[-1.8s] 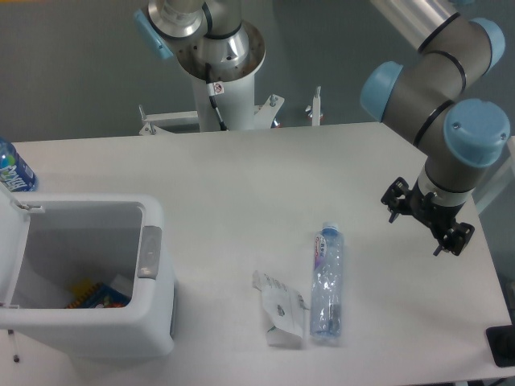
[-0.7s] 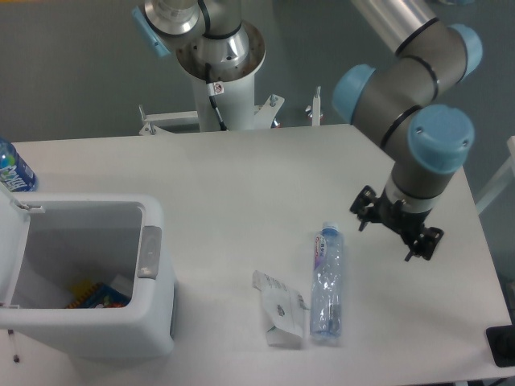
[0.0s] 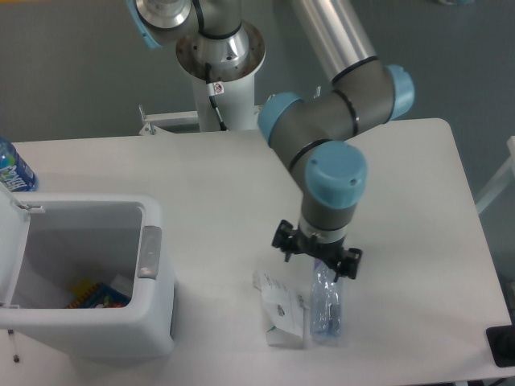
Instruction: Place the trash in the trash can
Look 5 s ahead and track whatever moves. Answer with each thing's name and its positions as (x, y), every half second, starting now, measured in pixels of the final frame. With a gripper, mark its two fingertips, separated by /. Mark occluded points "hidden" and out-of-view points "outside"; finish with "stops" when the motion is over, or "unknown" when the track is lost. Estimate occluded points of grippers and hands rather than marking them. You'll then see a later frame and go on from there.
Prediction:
white plastic wrapper: (281, 310) (281, 310) (281, 311) (282, 314) (277, 319) (269, 322) (263, 327) (259, 332) (228, 325) (178, 302) (150, 292)
gripper: (334, 277)/(289, 259) (296, 285)/(252, 270) (291, 298)/(248, 286) (287, 304)/(256, 297) (272, 303)/(272, 303) (278, 297)/(278, 297) (278, 301)/(278, 301) (276, 305)/(276, 305) (248, 295)/(248, 295) (206, 266)/(206, 266) (147, 245)/(147, 245)

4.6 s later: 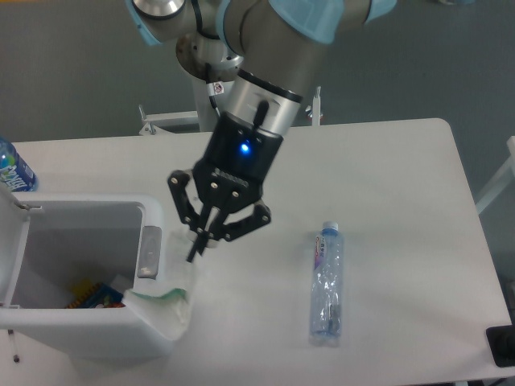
white plastic wrapper: (166, 296) (145, 291) (125, 287) (109, 283) stops
gripper: (195, 259)/(195, 259) (130, 241)/(130, 241) (104, 240)/(78, 227) (115, 244)/(72, 223) (218, 268)/(161, 242) (358, 280)/(298, 270) (400, 300)/(344, 296) (420, 311)/(366, 311) (392, 319)/(342, 315) (367, 329)/(319, 322) (352, 331)/(305, 323)

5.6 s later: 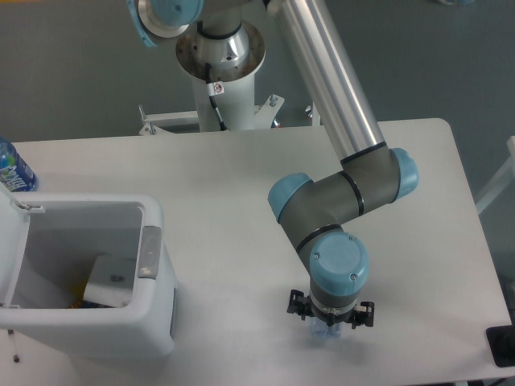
clear plastic bottle: (327, 285) (326, 285) (326, 285) (325, 286) (323, 287) (321, 289) (316, 288) (298, 283) (271, 275) (223, 262) (157, 245)
gripper: (356, 320)/(310, 313) (348, 325)/(303, 316) (337, 328)/(301, 321) (334, 330)/(304, 325) (334, 327)/(308, 323) (336, 330)/(309, 326) (341, 331)/(312, 326) (325, 323)/(293, 315) (304, 316)/(267, 303) (264, 282)/(222, 259) (173, 260)/(130, 224)

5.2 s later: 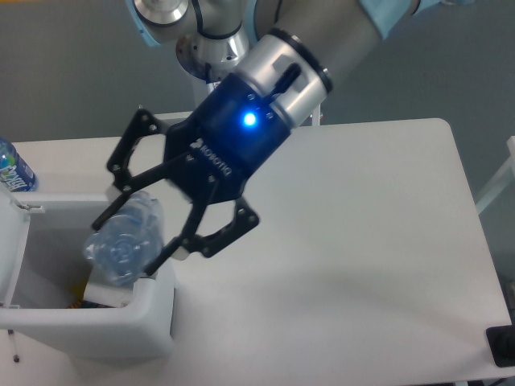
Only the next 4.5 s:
clear plastic bottle: (128, 237) (77, 261) (47, 283) (62, 274) (82, 260) stops
gripper: (148, 266)/(106, 229) (85, 299)/(46, 260) (26, 326)/outside (28, 328)/outside (115, 308)/(66, 260) (275, 296)/(211, 253) (389, 282)/(323, 260) (421, 272)/(364, 257) (443, 248)/(390, 234) (424, 246)/(378, 225)

